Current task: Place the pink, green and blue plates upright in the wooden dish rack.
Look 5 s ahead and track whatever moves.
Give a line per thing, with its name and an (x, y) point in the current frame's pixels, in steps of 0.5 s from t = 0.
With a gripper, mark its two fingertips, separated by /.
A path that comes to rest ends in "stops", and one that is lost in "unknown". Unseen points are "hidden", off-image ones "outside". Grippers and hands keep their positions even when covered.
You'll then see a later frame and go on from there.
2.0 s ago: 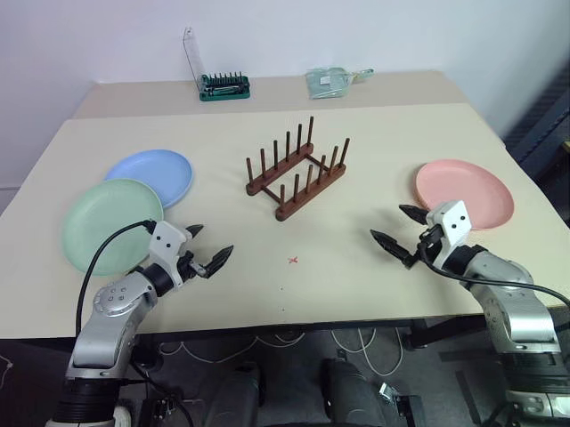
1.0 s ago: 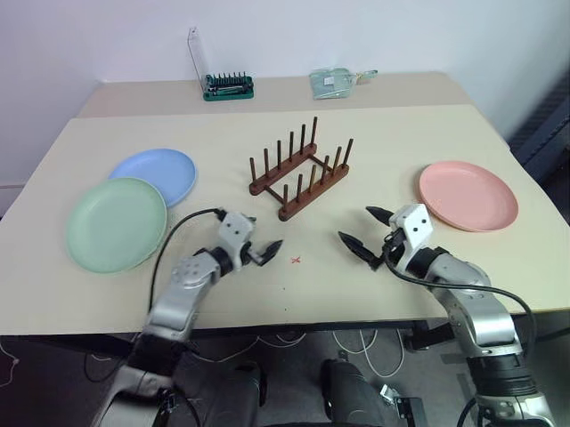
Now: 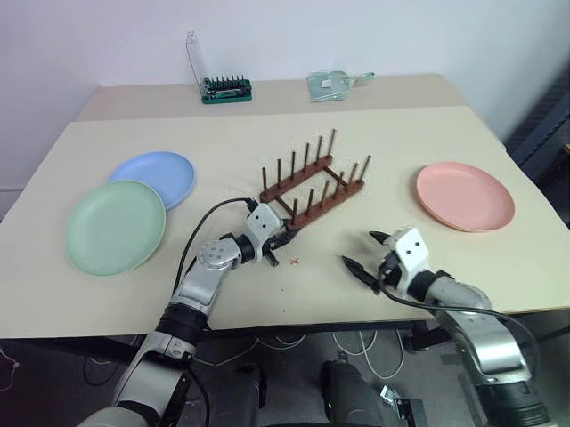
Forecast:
wooden dish rack: (313, 184) (346, 213) (353, 212) (354, 199) (352, 198) (352, 197) (352, 197) (352, 197) (352, 197) (352, 197) (344, 197)
pink plate: (466, 196) (466, 196) (466, 196) (466, 196) (466, 196) (466, 195) (469, 194) (495, 116) (427, 107) (418, 133) (415, 162)
left gripper: (287, 216)/(300, 230) (297, 223)/(311, 257) (294, 258)/(299, 270) (297, 226)/(305, 234) (292, 235)/(298, 244) (299, 244)/(304, 254) stops
right gripper: (369, 232)/(341, 255) (389, 243)/(361, 266) (392, 247)/(388, 252) (383, 228)/(379, 231) (428, 224)/(409, 237) (468, 210)/(436, 232) (460, 212)/(448, 222) (488, 144)/(469, 145) (445, 115)/(432, 117) (440, 132)/(427, 133) (432, 145)/(421, 146)

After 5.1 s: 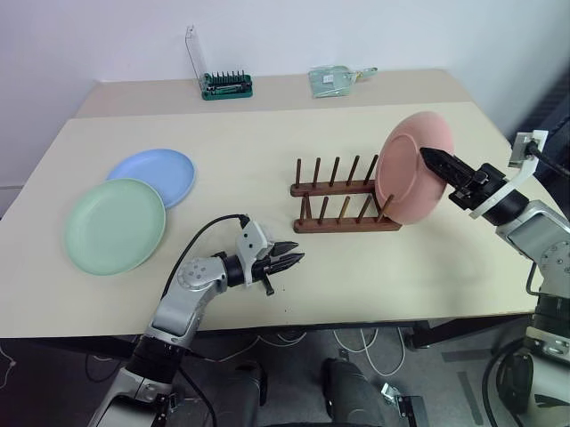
green plate: (115, 226) (114, 226) (112, 227) (110, 227) (110, 224) (127, 145) (243, 121) (258, 122) (290, 119) (346, 111) (360, 132)
left gripper: (299, 244)/(305, 254) (235, 238)/(238, 252) (157, 237)/(155, 256) (78, 236)/(73, 260) (75, 253)/(73, 260) (73, 161)/(76, 167) (187, 112)/(191, 119) (168, 98)/(188, 95) (170, 116)/(200, 111) (216, 189)/(240, 198) (247, 207)/(267, 222)
right gripper: (430, 148)/(419, 149) (406, 158)/(392, 164) (353, 176)/(342, 191) (301, 193)/(292, 217) (301, 193)/(292, 217) (299, 168)/(282, 212) (273, 153)/(265, 200) (265, 163)/(265, 189) (287, 153)/(286, 161) (353, 116)/(338, 119) (368, 123)/(355, 123)

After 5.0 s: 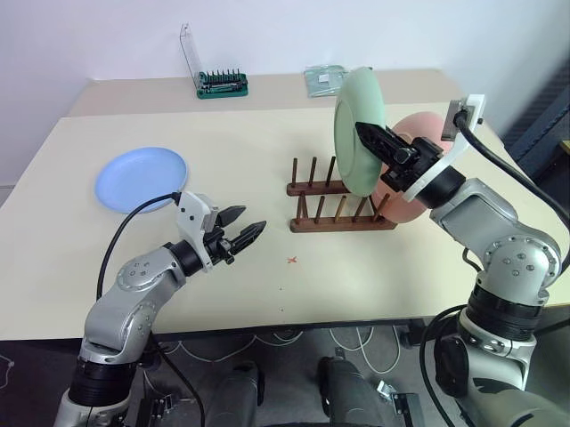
green plate: (360, 132) (359, 152) (359, 167) stops
blue plate: (141, 180) (141, 180) (141, 180) (141, 179) (142, 178) (135, 179) (142, 174) (149, 169) (171, 154) (249, 102) (257, 97)
left gripper: (247, 207)/(267, 222) (245, 206)/(266, 221) (227, 198)/(252, 209) (153, 168)/(181, 170) (123, 181)/(114, 197) (118, 173)/(116, 190) (117, 176)/(115, 190) (115, 180)/(115, 190) (128, 169)/(129, 176) (199, 100)/(202, 109) (166, 97)/(177, 98)
right gripper: (368, 123)/(355, 123) (374, 116)/(351, 122) (369, 103)/(336, 122) (309, 105)/(284, 150) (288, 136)/(269, 176) (288, 140)/(269, 179) (287, 140)/(268, 179) (286, 140)/(268, 179) (285, 139)/(268, 180) (278, 137)/(270, 179) (270, 134)/(263, 165)

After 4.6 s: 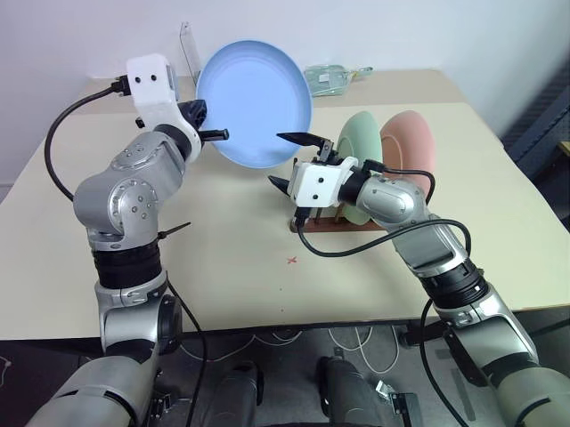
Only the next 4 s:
blue plate: (254, 104) (258, 95) (261, 86) (268, 73) (292, 111) (312, 148) (312, 169) stops
left gripper: (203, 101)/(206, 109) (157, 96)/(169, 95) (111, 91)/(133, 81) (68, 121)/(103, 112) (147, 156)/(176, 159) (212, 185)/(235, 196) (217, 187)/(239, 198) (215, 189)/(237, 201) (212, 193)/(233, 204)
right gripper: (276, 134)/(267, 176) (269, 134)/(262, 163) (261, 133)/(256, 149) (270, 117)/(253, 123) (296, 125)/(281, 128) (317, 133)/(302, 132) (324, 125)/(301, 131) (357, 139)/(333, 161) (392, 180)/(372, 208)

